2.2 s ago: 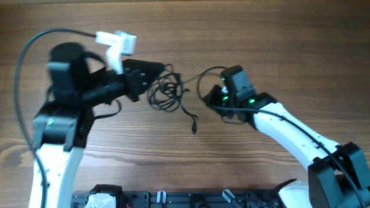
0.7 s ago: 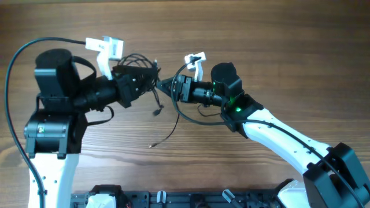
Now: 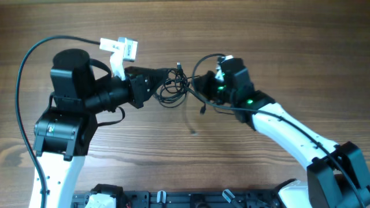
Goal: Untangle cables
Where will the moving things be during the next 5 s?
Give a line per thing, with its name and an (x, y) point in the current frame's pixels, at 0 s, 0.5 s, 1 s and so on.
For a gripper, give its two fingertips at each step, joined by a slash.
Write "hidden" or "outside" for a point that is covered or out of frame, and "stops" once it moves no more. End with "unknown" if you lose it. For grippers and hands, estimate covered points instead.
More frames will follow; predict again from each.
thick black USB cable: (173, 88) (148, 117) (146, 120) (145, 124) (144, 126) (143, 127) (143, 128) (139, 131) (138, 127) (153, 117) (145, 121)
thin black cable: (178, 92) (157, 109) (156, 110) (155, 111) (154, 113) (154, 114) (154, 114) (150, 116) (147, 112) (160, 101) (154, 105)
medium black cable: (175, 90) (146, 117) (145, 119) (143, 121) (143, 123) (142, 124) (142, 125) (137, 128) (138, 124) (153, 114) (144, 118)
robot's left gripper: (165, 73)/(165, 73) (151, 89)/(170, 83) (150, 112)/(166, 104) (141, 127)/(148, 123) (142, 133)/(151, 129) (129, 101)/(146, 92) (143, 123)/(159, 100) (141, 136)/(150, 113) (141, 123)/(143, 119) (172, 104)/(176, 78) (143, 117)/(165, 102)
robot's right gripper: (193, 81)/(193, 82) (205, 83)/(225, 93) (207, 88)/(228, 97) (207, 89)/(229, 98) (208, 91)/(229, 100) (208, 93)/(230, 102) (209, 95)/(231, 103) (210, 101)/(233, 108) (210, 101)/(233, 107) (209, 100)/(232, 107) (208, 98)/(231, 105)

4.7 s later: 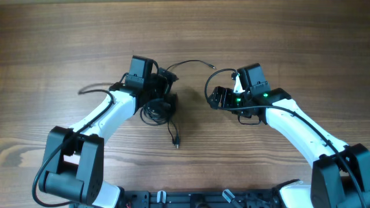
thick black USB cable: (159, 113) (136, 126) (136, 126) (147, 119) (157, 93) (159, 94) (157, 92) (155, 90) (160, 91) (161, 90) (162, 86)
thin black cable: (165, 97) (146, 110) (146, 110) (154, 104) (161, 84) (164, 89) (164, 91) (165, 92) (171, 92) (176, 86) (175, 83)
medium black cable: (158, 110) (134, 122) (135, 123) (146, 117) (160, 95) (162, 96) (162, 95) (163, 93) (167, 92) (170, 87) (171, 83)
robot's left gripper: (167, 103)/(178, 80) (134, 118)/(157, 105) (142, 113)/(156, 106) (155, 111)/(155, 111) (162, 78)/(163, 78) (168, 80)/(168, 80) (163, 73)/(163, 71) (167, 76)/(167, 76) (177, 83)/(177, 82) (183, 83)/(183, 83) (175, 80)/(176, 80)
robot's right gripper: (209, 100)/(232, 107) (208, 97)/(230, 103) (208, 97)/(230, 103) (206, 97)/(229, 103) (184, 101)/(199, 97) (173, 104)/(174, 103) (166, 121)/(167, 121) (162, 112)/(162, 112) (171, 94)/(172, 94) (189, 91)/(197, 94) (188, 95)/(207, 89)

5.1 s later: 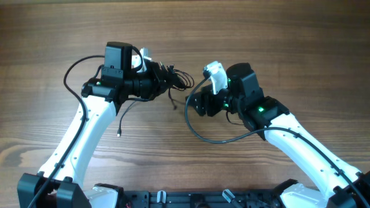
thick black USB cable: (162, 86) (165, 87) (171, 93) (188, 102) (202, 102) (202, 92) (200, 98) (202, 99) stops
thin black cable: (175, 83) (178, 85) (186, 90) (207, 93) (231, 92) (241, 93) (245, 100) stops
medium black cable: (172, 83) (174, 84) (182, 90) (199, 97) (213, 100) (218, 93) (220, 98) (224, 98) stops
robot's left gripper: (176, 80)/(176, 80) (176, 83)/(176, 82) (180, 85)/(180, 85) (196, 104)/(197, 104) (200, 99)/(200, 99) (149, 74)/(149, 74) (118, 77)/(119, 75) (145, 86)/(165, 72) (172, 97)/(195, 85) (174, 99)/(198, 88) (179, 101)/(202, 91)
robot's right gripper: (187, 99)/(201, 90) (184, 88)/(195, 81) (187, 85)/(192, 82) (226, 68)/(226, 68) (261, 76)/(261, 76) (304, 87)/(305, 87) (330, 94)/(330, 95) (277, 78)/(294, 92) (248, 86)/(269, 94) (275, 115)/(297, 134) (260, 73)/(281, 81)

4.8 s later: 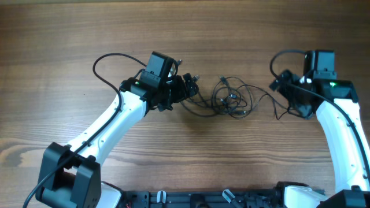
thick black USB cable: (203, 99) (203, 99) (203, 99) (203, 97) (195, 95) (192, 98) (189, 102) (185, 104) (187, 105) (205, 118) (205, 118)
thin black cable: (247, 99) (247, 99) (247, 99) (239, 95) (237, 87) (260, 88) (289, 91) (302, 90) (281, 83) (266, 87) (271, 90)
medium black cable: (224, 98) (224, 98) (224, 98) (223, 97) (218, 96) (236, 97) (260, 100) (268, 97) (256, 90) (251, 93) (249, 94)
robot's left gripper: (175, 99)/(198, 88) (183, 104)/(208, 95) (186, 108)/(211, 100) (190, 118)/(201, 112) (176, 111)/(176, 111) (119, 108)/(119, 108) (116, 109)/(116, 109) (100, 114)/(100, 114) (138, 87)/(149, 68) (164, 97)/(180, 83) (160, 103)/(178, 89)
robot's right gripper: (274, 83)/(296, 102) (248, 90)/(262, 94) (244, 97)/(244, 98) (231, 89)/(231, 89) (252, 67)/(252, 67) (306, 45)/(306, 45) outside outside (269, 45)/(269, 45) (224, 66)/(224, 66) (214, 69)/(241, 69)

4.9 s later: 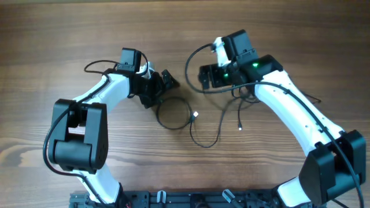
thick black USB cable: (205, 118) (205, 119) (205, 119) (200, 120) (198, 119) (200, 119) (203, 119) (203, 119) stops
thin black cable: (272, 90) (268, 91) (261, 87) (223, 84) (207, 73) (230, 64) (271, 73) (278, 83) (270, 89) (263, 92) (264, 91)
medium black cable: (250, 94) (242, 95) (240, 97) (227, 99) (219, 96) (222, 95) stops
robot's left gripper: (162, 100)/(179, 86) (158, 105)/(176, 90) (159, 106)/(177, 91) (160, 91)/(170, 79) (185, 93)/(199, 89) (175, 111)/(199, 106) (165, 112)/(190, 107) (171, 100)/(194, 91) (172, 101)/(195, 91) (171, 100)/(194, 91) (165, 97)/(189, 88)
robot's right gripper: (200, 77)/(226, 72) (261, 75)/(286, 90) (255, 69)/(256, 69) (197, 81)/(197, 81) (194, 65)/(194, 65) outside outside (346, 35)/(346, 35) (271, 78)/(271, 78) (265, 81)/(287, 96) (272, 88)/(285, 100)

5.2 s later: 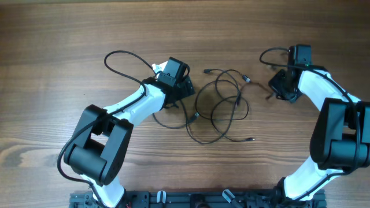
thin black cable: (265, 87) (277, 66) (344, 64) (351, 95) (353, 110) (353, 113) stops
medium black cable: (223, 95) (221, 95) (221, 95) (221, 95) (221, 95) (221, 95) (221, 95) (221, 95) (222, 90) (224, 82) (229, 91)
robot's left gripper: (164, 96)/(188, 87) (163, 94)/(186, 85) (163, 94)/(186, 85) (163, 93)/(186, 85) (166, 90)/(189, 81) (168, 89)/(191, 80) (168, 89)/(191, 80) (169, 90)/(191, 80) (133, 102)/(156, 86) (147, 117)/(171, 103) (174, 129)/(193, 116)
robot's right gripper: (277, 89)/(277, 89) (288, 64)/(288, 64) outside outside outside outside (297, 64)/(318, 79) (235, 101)/(256, 118) (228, 117)/(231, 120) (237, 72)/(237, 72) (243, 75)/(243, 75)

